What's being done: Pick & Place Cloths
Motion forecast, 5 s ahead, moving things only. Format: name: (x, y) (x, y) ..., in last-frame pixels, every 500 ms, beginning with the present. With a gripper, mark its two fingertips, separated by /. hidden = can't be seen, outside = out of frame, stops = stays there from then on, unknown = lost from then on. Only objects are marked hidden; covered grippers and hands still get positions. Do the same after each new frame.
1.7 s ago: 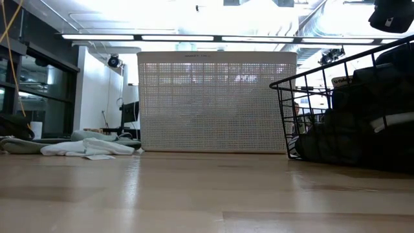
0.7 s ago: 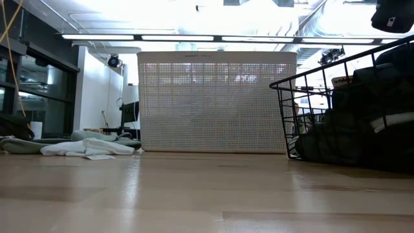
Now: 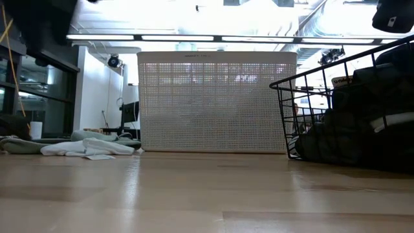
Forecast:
white cloth: (87, 148) (87, 148) (87, 148) (87, 148) (91, 147) (94, 121) (91, 86) (67, 27) hidden hidden hidden
robot's left gripper: (35, 36)/(59, 30) (106, 61)/(132, 61) (93, 99)/(120, 100) (86, 119)/(113, 118) (87, 144)/(109, 142) (98, 142)/(99, 142) (110, 78)/(111, 78) (68, 3)/(68, 3) outside outside outside
robot's right gripper: (382, 5)/(376, 20) (385, 4)/(380, 19) (385, 4)/(379, 19) (386, 4)/(378, 19) (386, 4)/(378, 19) (386, 4)/(378, 19) (386, 4)/(379, 19) (385, 4)/(379, 19) (375, 8)/(372, 22) (363, 15)/(361, 27) (363, 26)/(362, 37)

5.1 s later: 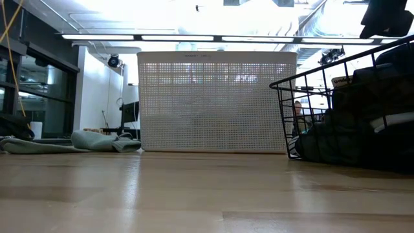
gray-green cloth: (72, 143) (72, 143) (72, 143) (72, 143) (72, 143) (72, 143) (72, 143) (71, 145) (71, 145) (72, 144) (74, 114)
robot's left gripper: outside outside outside outside (26, 43)/(58, 45) (50, 113)/(83, 113) (72, 126)/(101, 124) (72, 143)/(100, 141) (67, 148)/(88, 149) (77, 144)/(79, 145) (91, 101)/(92, 101)
robot's right gripper: (365, 26)/(364, 38) (361, 22)/(360, 34) (368, 19)/(366, 32) (368, 19)/(366, 32) (368, 19)/(366, 32) (370, 15)/(366, 28) (375, 12)/(370, 25) (378, 12)/(372, 25) (379, 15)/(373, 27) (378, 12)/(373, 26) (377, 10)/(372, 24)

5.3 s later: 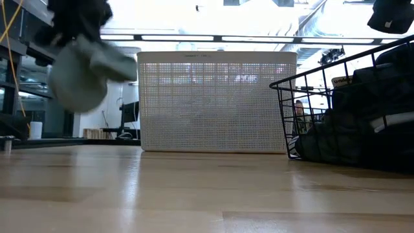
gray-green cloth: (88, 72) (47, 10) hidden hidden hidden hidden hidden hidden hidden hidden hidden
robot's left gripper: (104, 53)/(105, 52) outside outside outside outside outside outside outside outside outside outside
robot's right gripper: (376, 11)/(372, 24) (376, 11)/(372, 24) (377, 11)/(372, 24) (377, 11)/(372, 24) (374, 7)/(370, 21) outside outside outside outside outside/(346, 12) (350, 20)/(339, 32)

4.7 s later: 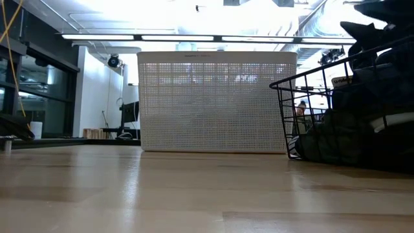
robot's left gripper: outside outside outside outside (119, 4)/outside (10, 79)/(33, 69) outside outside outside outside outside
robot's right gripper: (356, 8)/(344, 22) (349, 25)/(339, 37) stops

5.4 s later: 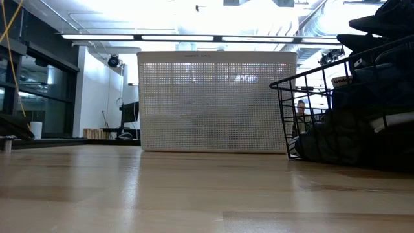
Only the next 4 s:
robot's left gripper: outside (162, 9)/outside (233, 30)/(241, 22) (245, 13)/(249, 5) (182, 10)/(179, 1) (142, 21)/(134, 13) (123, 26)/(113, 17) (121, 26)/(111, 17) (120, 55)/(109, 50)

